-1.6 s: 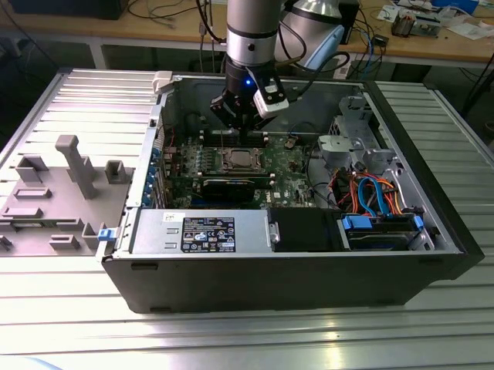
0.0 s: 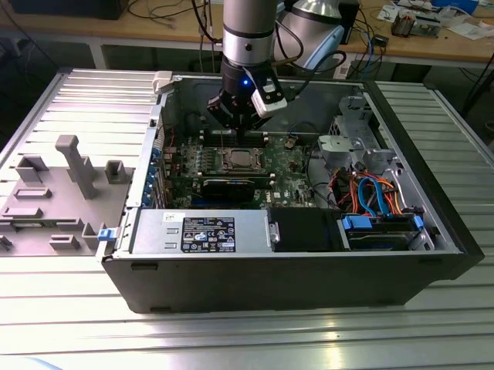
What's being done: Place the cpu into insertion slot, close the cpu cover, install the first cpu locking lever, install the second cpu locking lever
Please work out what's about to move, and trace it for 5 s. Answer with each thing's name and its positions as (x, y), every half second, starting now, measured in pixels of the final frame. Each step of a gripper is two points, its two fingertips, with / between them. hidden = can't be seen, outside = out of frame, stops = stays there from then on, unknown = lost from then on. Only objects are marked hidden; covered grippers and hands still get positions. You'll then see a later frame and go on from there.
gripper: (240, 142)/(240, 142) (240, 142)/(240, 142) (240, 143)/(240, 142) (242, 143)/(241, 143) (241, 142)/(241, 142) (237, 142)/(236, 142) (232, 143)/(232, 143) stops

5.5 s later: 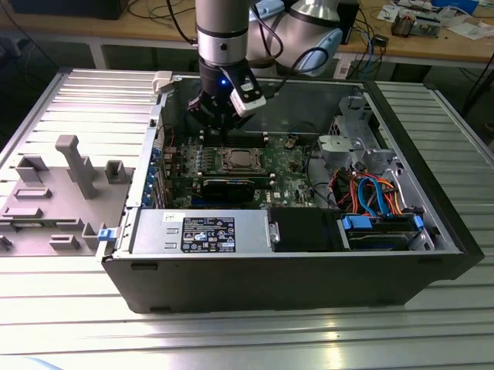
gripper: (224, 142)/(223, 142) (221, 141)/(220, 141) (219, 140)/(219, 140) (218, 139)/(218, 139) (218, 139)/(218, 139) (217, 139)/(217, 139) (215, 137)/(215, 137) (215, 135)/(215, 135) (215, 131)/(215, 131) stops

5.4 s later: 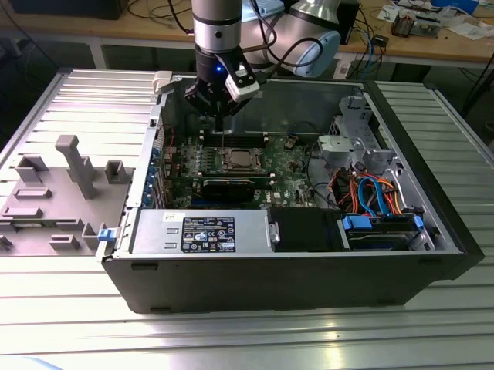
metal CPU locking lever: (223, 140) (226, 140) (230, 141) (233, 141) (236, 142) stops
gripper: (219, 129)/(219, 129) (219, 129)/(219, 129) (220, 130)/(220, 130) (228, 130)/(228, 131) (231, 133)/(231, 133) (231, 133)/(231, 133) (232, 133)/(232, 133) (234, 134)/(234, 134) (235, 135)/(235, 135) stops

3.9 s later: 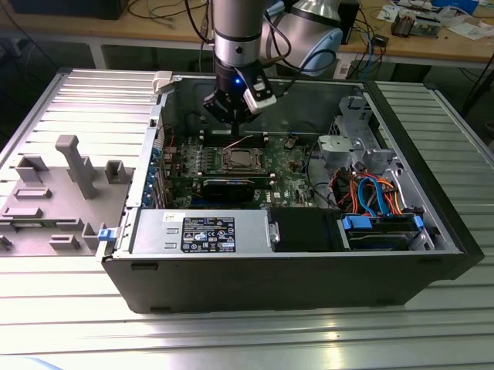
gripper: (235, 135)/(234, 135) (236, 136)/(236, 136) (237, 137)/(237, 137) (238, 137)/(237, 137) (238, 137)/(238, 137) (239, 137)/(239, 137) (239, 137)/(239, 137) (240, 137)/(239, 137) (241, 138)/(241, 138) stops

